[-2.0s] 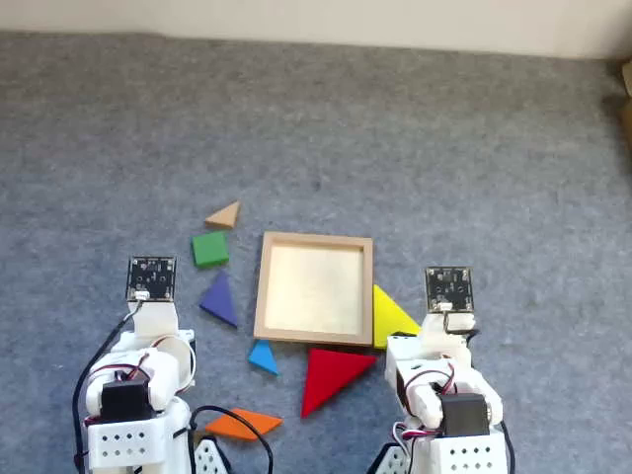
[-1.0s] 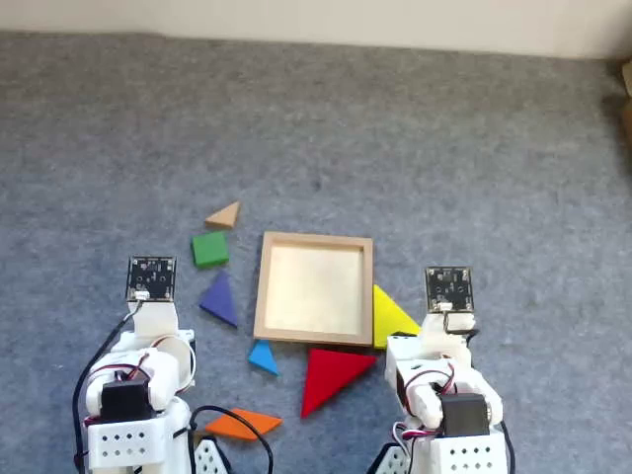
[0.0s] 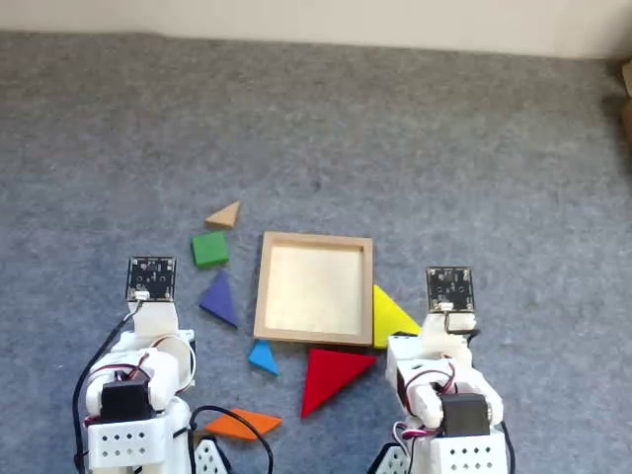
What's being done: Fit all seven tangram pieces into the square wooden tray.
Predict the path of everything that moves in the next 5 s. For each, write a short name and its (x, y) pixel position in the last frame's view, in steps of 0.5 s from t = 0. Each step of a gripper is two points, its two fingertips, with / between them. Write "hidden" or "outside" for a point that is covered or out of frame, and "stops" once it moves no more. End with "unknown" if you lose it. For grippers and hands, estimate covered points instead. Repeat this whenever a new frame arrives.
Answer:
large yellow triangle: (394, 327) (394, 327) (394, 327) (394, 327) (394, 327) (394, 327) (394, 326) (395, 325) (394, 327) (397, 324) (405, 306)
right gripper: (418, 347)/(426, 347) (440, 312)/(448, 314) (434, 305)/(442, 306) (416, 319)/(424, 317) (385, 328)/(393, 324) (378, 329)/(386, 324) (381, 329)/(389, 324) (387, 332)/(395, 327) (385, 333)/(393, 328) (393, 330)/(400, 325) (413, 309)/(421, 305)

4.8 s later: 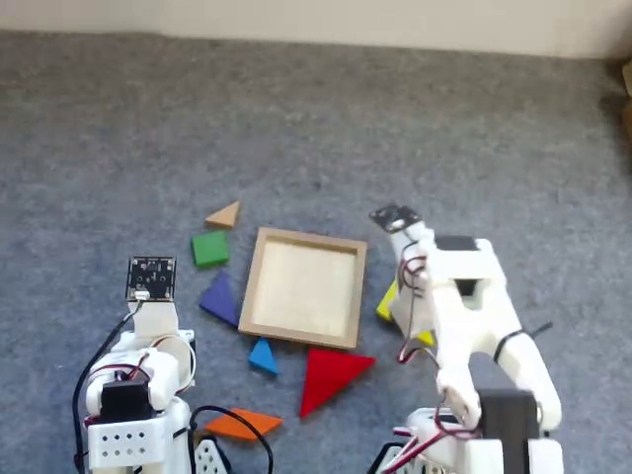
large yellow triangle: (405, 306) (405, 306) (405, 306) (405, 304) (405, 301) (404, 299) (404, 299) (406, 300) (409, 306) (406, 288) (355, 283)
right gripper: (412, 314)/(420, 310) (415, 301)/(423, 298) (392, 305)/(409, 300) (382, 308)/(412, 300) (381, 307)/(419, 297) (379, 305)/(421, 295) (379, 306)/(421, 296) (381, 308)/(420, 298) (383, 311)/(421, 302) (382, 294)/(420, 285) (329, 281)/(366, 279)

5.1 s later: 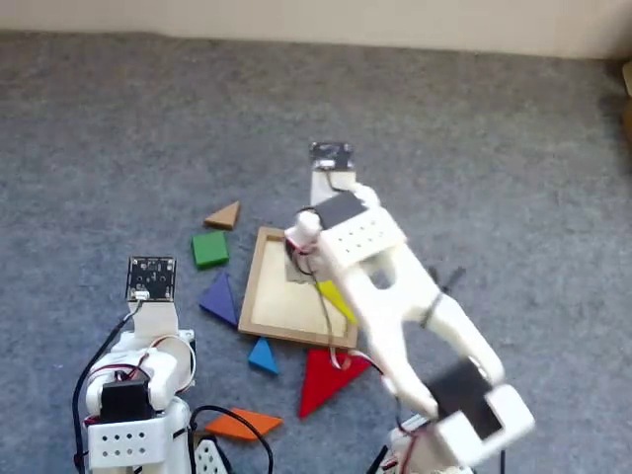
square wooden tray: (304, 287) (304, 287) (304, 287) (304, 287) (304, 287) (310, 285) (329, 279) (344, 274) stops
large yellow triangle: (342, 282) (325, 279) (328, 279) (330, 281) (330, 283) (339, 282) (360, 274) (373, 267) stops
large red triangle: (329, 374) (329, 374) (329, 374) (329, 374) (329, 374) (329, 374) (329, 374) (329, 374) (329, 374) (329, 374) (340, 381)
small light blue triangle: (263, 357) (263, 357) (263, 357) (263, 357) (263, 357) (271, 356) (284, 353) stops
right gripper: (316, 279)/(353, 278) (298, 276)/(337, 276) (300, 276)/(339, 276) (300, 276)/(345, 277) (303, 288)/(336, 282) (317, 292)/(338, 285) (348, 284)/(359, 279) (356, 290)/(365, 285) (329, 332)/(338, 328) (314, 369)/(323, 367) (328, 378)/(337, 375)

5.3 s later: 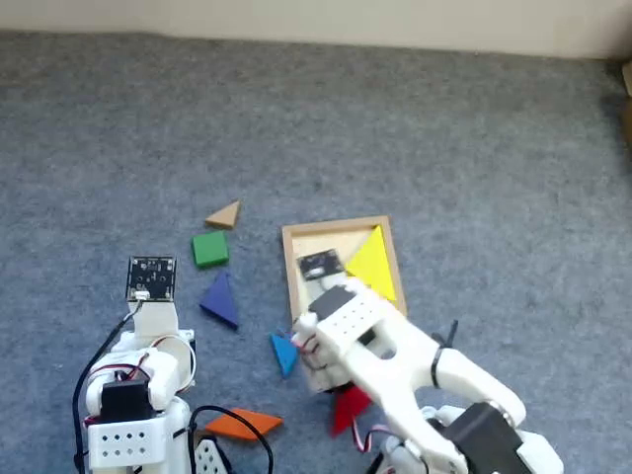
large red triangle: (357, 392) (413, 355) (460, 318) (467, 322) stops
right gripper: (346, 384)/(354, 381) (409, 347)/(418, 343) (461, 312)/(470, 309) (468, 276)/(483, 279) (463, 285)/(484, 295) (458, 293)/(486, 311) (454, 300)/(487, 324) (455, 299)/(488, 328) stops

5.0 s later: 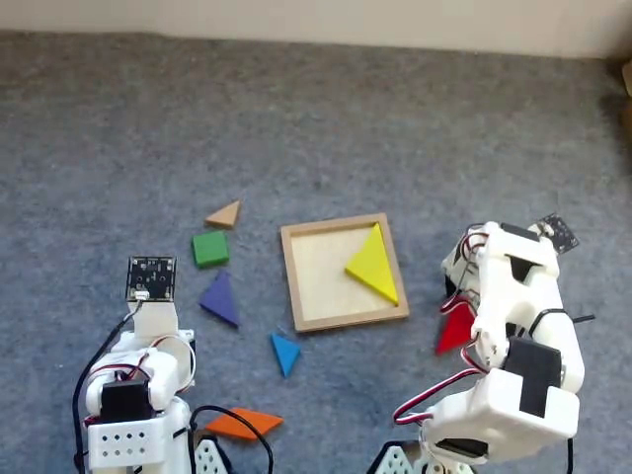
large red triangle: (470, 322) (465, 314) (445, 296) (403, 288) (359, 281) (339, 279) (339, 282) (340, 286) (341, 290) (345, 299) (347, 300)
right gripper: (458, 297)/(484, 331) (454, 291)/(479, 324) (432, 275)/(461, 303) (388, 269)/(419, 294) (341, 264)/(374, 287) (321, 263)/(355, 284) (323, 266)/(356, 286) (324, 269)/(358, 289) (326, 273)/(360, 293) (333, 281)/(372, 300) (352, 279)/(389, 295)

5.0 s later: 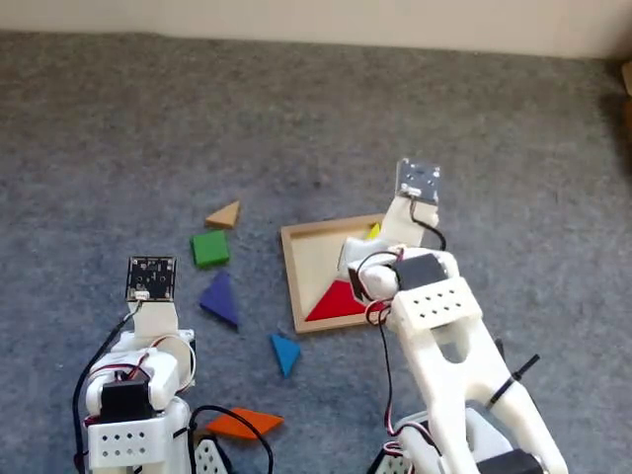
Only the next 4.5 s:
small light blue triangle: (284, 353) (284, 353) hidden hidden hidden hidden hidden hidden (312, 302) (314, 302)
right gripper: (354, 278)/(390, 294) (323, 320)/(359, 316) (283, 358)/(319, 346) (274, 358)/(307, 348) (274, 357)/(300, 348) (277, 354)/(298, 345) (287, 334)/(308, 328) (302, 305)/(323, 301) (303, 304)/(327, 300) (309, 293)/(335, 290)

